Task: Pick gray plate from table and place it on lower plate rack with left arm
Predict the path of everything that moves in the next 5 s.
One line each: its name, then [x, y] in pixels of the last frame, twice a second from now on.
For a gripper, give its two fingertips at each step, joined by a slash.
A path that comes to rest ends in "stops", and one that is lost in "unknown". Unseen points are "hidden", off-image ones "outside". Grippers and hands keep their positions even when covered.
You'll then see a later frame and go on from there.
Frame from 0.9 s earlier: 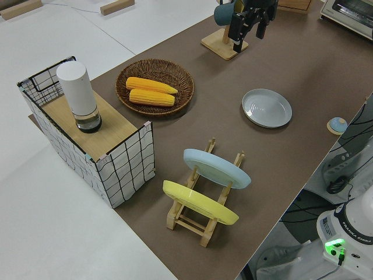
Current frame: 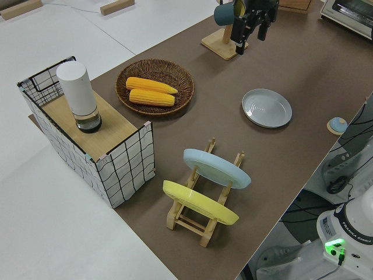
gray plate: [267, 108] [267, 108] [267, 108] [267, 108] [267, 108] [267, 108] [267, 108] [267, 108] [268, 108] [271, 93] [274, 77]
robot's left gripper: [259, 40]/[240, 53] [258, 55]/[240, 68] [257, 73]/[240, 86] [259, 90]/[243, 103] [263, 108]/[248, 120] [264, 114]/[250, 127] [262, 117]/[251, 127] [256, 122]/[255, 123] [255, 120]/[254, 120] [254, 104]/[254, 105] [258, 83]/[258, 83]

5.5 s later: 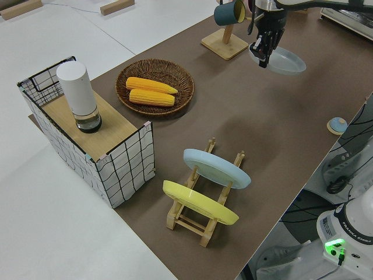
gray plate: [277, 59] [265, 74] [258, 86] [252, 98] [239, 111] [235, 121] [233, 130] [231, 139] [230, 142] stops
robot's left gripper: [263, 66]/[262, 66] [253, 75]/[252, 76] [242, 80]/[242, 80] [246, 85]/[246, 84] [235, 92]/[235, 92] [238, 102]/[238, 102] [236, 114]/[236, 114] [229, 126]/[228, 124] [234, 127]/[228, 115] [243, 103]/[232, 96] [252, 73]/[237, 77]

